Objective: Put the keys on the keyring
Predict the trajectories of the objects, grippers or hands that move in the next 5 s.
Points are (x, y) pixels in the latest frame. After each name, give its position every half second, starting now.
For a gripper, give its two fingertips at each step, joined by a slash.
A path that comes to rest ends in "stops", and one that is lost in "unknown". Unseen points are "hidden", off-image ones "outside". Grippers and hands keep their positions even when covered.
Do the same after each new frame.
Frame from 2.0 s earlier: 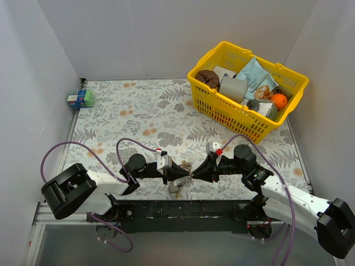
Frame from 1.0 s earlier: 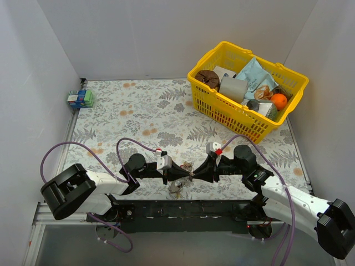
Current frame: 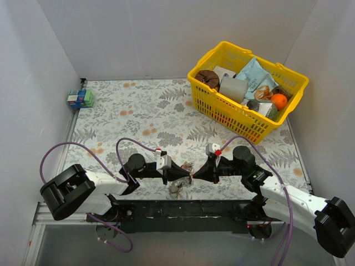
large metal keyring disc: (181, 178) (181, 179) (184, 180) (190, 182) (188, 182) (187, 181) stops
key with yellow tag: (177, 196) (177, 196) (180, 198) (190, 203) (188, 201) (184, 200) (180, 198) (183, 198) stops
robot's left gripper: (190, 173)/(190, 174) (190, 174)/(190, 175) (190, 173)/(190, 175) (189, 173)/(189, 174) (189, 173)/(189, 174) (189, 173)/(189, 174) (189, 173)/(189, 174) (193, 163)/(192, 174) (194, 169)/(193, 175) (194, 170)/(193, 176) (196, 170)/(196, 174)
robot's right gripper: (193, 176)/(193, 176) (192, 176)/(192, 176) (191, 176)/(191, 175) (194, 175)/(195, 164) (192, 176)/(193, 169) (190, 175)/(190, 173) (189, 174)/(189, 174) (190, 171)/(190, 171) (194, 171)/(194, 171) stops

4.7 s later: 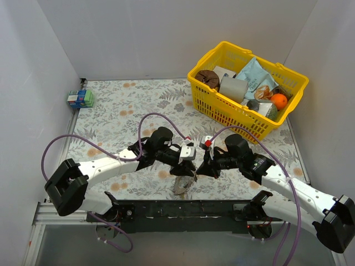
large metal keyring disc: (185, 181) (185, 181) (185, 181) (185, 181) (185, 181) (185, 181) (186, 181) (187, 181) (192, 181) (202, 184) (202, 184)
key with yellow tag: (184, 196) (184, 196) (185, 196) (185, 196) (185, 196) (185, 196) (185, 196) (186, 196) (188, 198) (194, 206) (194, 206)
robot's right gripper: (196, 172)/(196, 172) (196, 172)/(196, 172) (196, 172)/(196, 172) (196, 172)/(196, 172) (196, 172)/(196, 172) (196, 172)/(196, 172) (196, 171)/(196, 171) (197, 172)/(197, 172) (196, 176)/(197, 171) (197, 172)/(199, 164) (206, 164)/(215, 158)

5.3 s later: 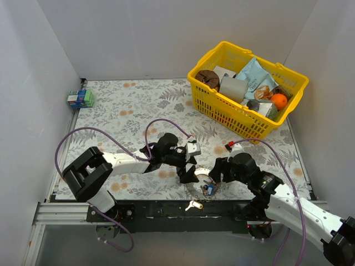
large metal keyring disc: (202, 184) (201, 184) (200, 185) (200, 184) (200, 184) (202, 179) (200, 171) (196, 163) (190, 156) stops
key with yellow tag: (194, 206) (194, 206) (194, 206) (194, 206) (194, 206) (194, 203) (193, 196) (193, 187) (191, 177) stops
key with blue tag: (209, 190) (207, 190) (206, 190) (206, 190) (206, 189) (206, 184) (205, 175) (200, 165) (194, 157) stops
key with red tag: (214, 181) hidden hidden hidden (208, 178) (209, 173) (206, 164) (200, 155) (195, 149) stops
robot's left gripper: (197, 164)/(199, 181) (192, 164)/(198, 179) (193, 162)/(197, 173) (197, 176)/(197, 177) (203, 177)/(204, 178) (204, 171)/(204, 172) (199, 161)/(199, 162) (192, 152)/(193, 152) (183, 147)/(193, 158) (174, 126)/(190, 135) (158, 128)/(177, 132)
robot's right gripper: (209, 174)/(220, 171) (207, 177)/(218, 176) (201, 171)/(212, 169) (207, 157)/(221, 155) (213, 157)/(227, 156) (215, 157)/(230, 157) (215, 158)/(230, 157) (214, 160)/(229, 159) (214, 160)/(228, 159) (214, 160)/(229, 158) (214, 156)/(229, 154)

